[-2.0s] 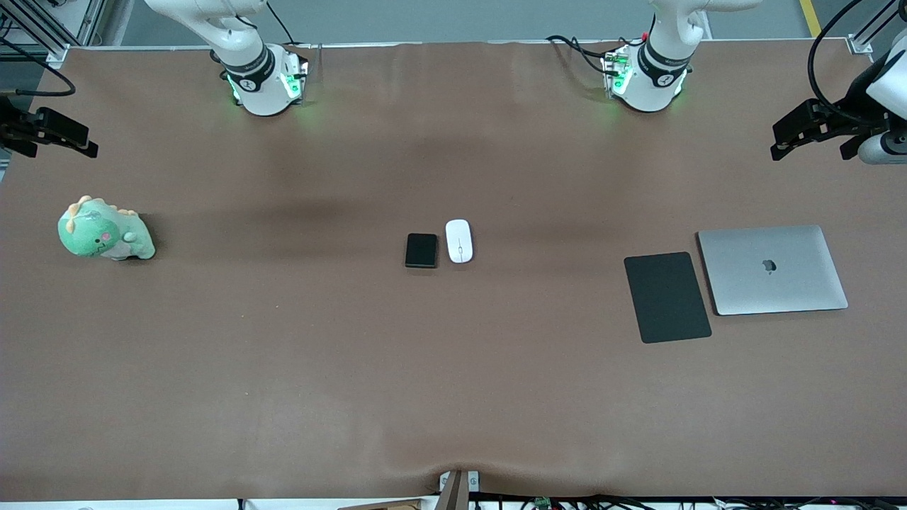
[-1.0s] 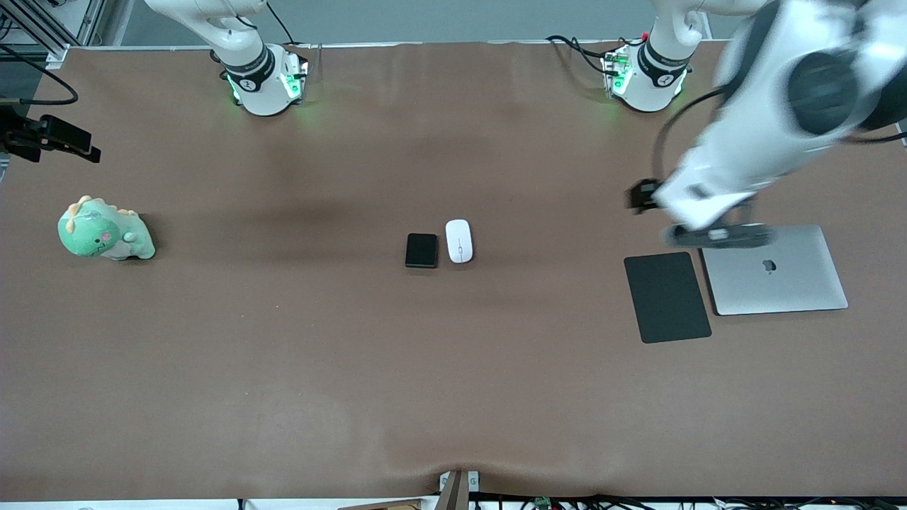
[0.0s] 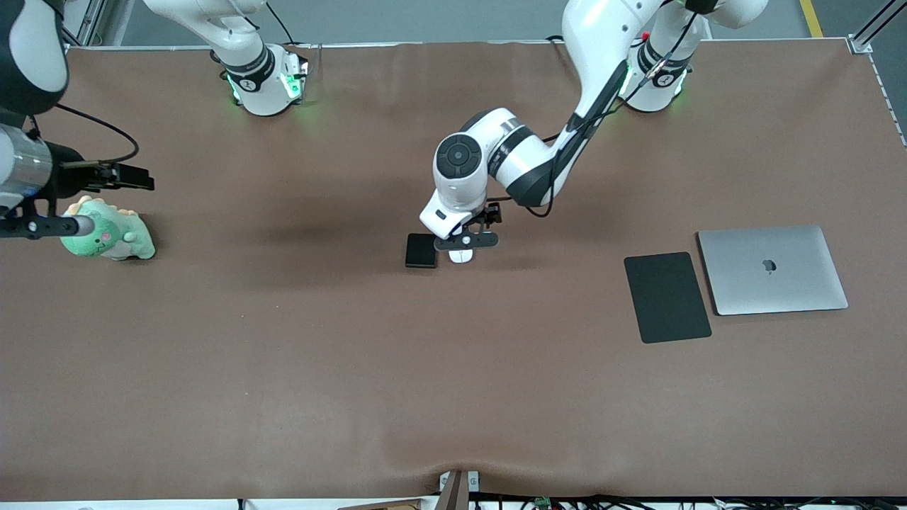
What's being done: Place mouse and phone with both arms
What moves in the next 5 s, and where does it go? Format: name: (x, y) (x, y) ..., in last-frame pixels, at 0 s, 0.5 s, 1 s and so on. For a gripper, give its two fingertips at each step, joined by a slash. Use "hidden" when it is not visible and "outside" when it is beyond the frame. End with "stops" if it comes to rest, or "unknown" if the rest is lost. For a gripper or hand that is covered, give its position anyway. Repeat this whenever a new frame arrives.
white computer mouse: (459, 241) (459, 241) (459, 241) (459, 241) hidden hidden hidden (661, 275) (688, 268) (699, 265) (688, 266)
robot's left gripper: (446, 228)/(484, 225) (440, 235)/(475, 231) (440, 238)/(471, 234) (446, 239)/(468, 236) (475, 258)/(500, 255) (541, 274)/(568, 268) (597, 279)/(625, 272) (650, 279)/(677, 272) (676, 270)/(704, 264) (686, 266)/(714, 261) (676, 268)/(703, 263)
robot's right gripper: (103, 187)/(153, 184) (147, 201)/(193, 202) (181, 213)/(227, 213) (218, 222)/(263, 225) (266, 231)/(310, 235) (319, 238)/(361, 242) (359, 245)/(398, 250) (380, 248)/(417, 253) (392, 251)/(427, 256) (403, 251)/(438, 254) (409, 249)/(438, 251)

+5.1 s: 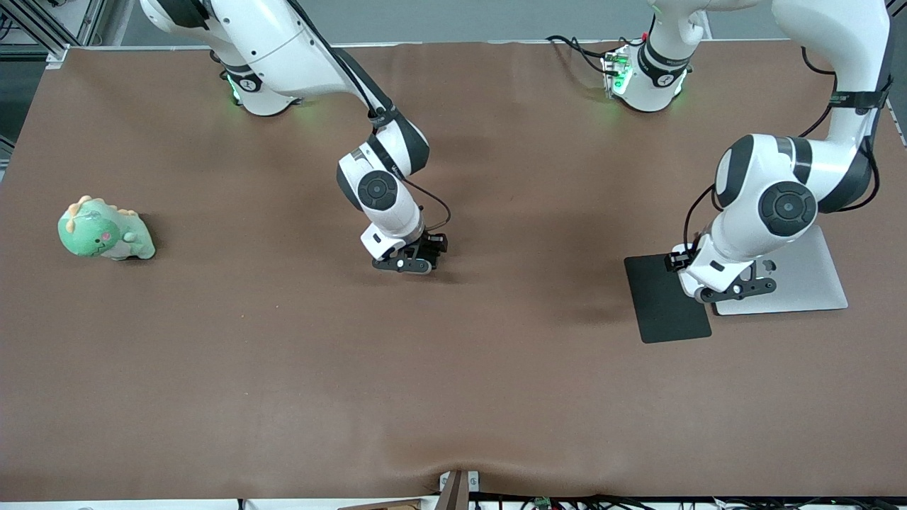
white computer mouse: (687, 266) (679, 271) (673, 286) (669, 296) stops
small black phone: (421, 251) (420, 251) (381, 257) (339, 258) (297, 251) (262, 245) (225, 242) (205, 242) (204, 241) (211, 241) (213, 241)
robot's left gripper: (675, 268)/(702, 263) (665, 271)/(691, 267) (652, 284)/(677, 281) (648, 294)/(672, 292) (656, 295)/(680, 293) (657, 310)/(695, 306) (725, 322)/(774, 311) (759, 276)/(816, 264) (754, 246)/(817, 241) (747, 209)/(807, 205) (747, 206)/(806, 202)
robot's right gripper: (409, 250)/(437, 251) (403, 244)/(432, 246) (378, 252)/(408, 257) (321, 254)/(351, 259) (284, 248)/(314, 253) (245, 243)/(274, 247) (213, 238)/(242, 242) (184, 239)/(211, 241) (192, 239)/(219, 240) (194, 238)/(225, 240) (179, 241)/(212, 242)

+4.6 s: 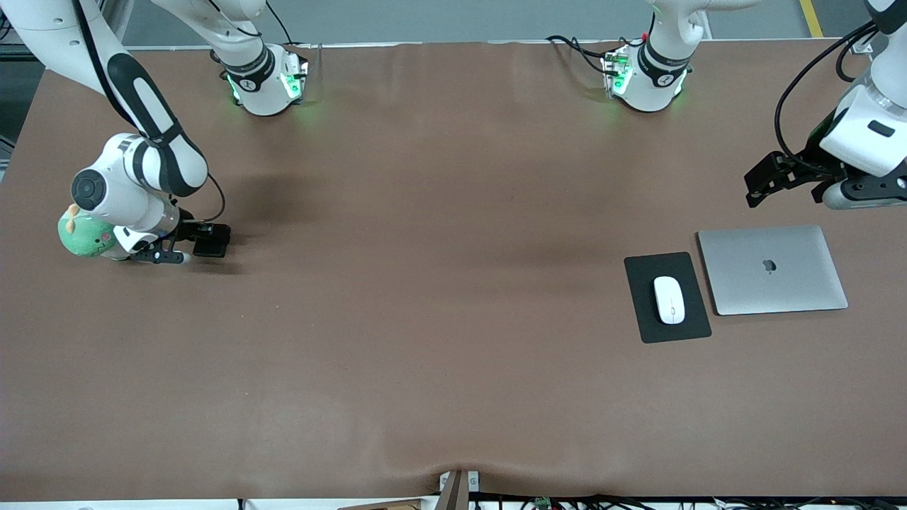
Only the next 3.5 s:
robot's right gripper: (193, 237)/(225, 239) (168, 241)/(203, 242) (140, 249)/(179, 246) (98, 253)/(143, 247) (56, 243)/(108, 232) (22, 199)/(79, 189) (18, 165)/(77, 154) (24, 147)/(80, 143)

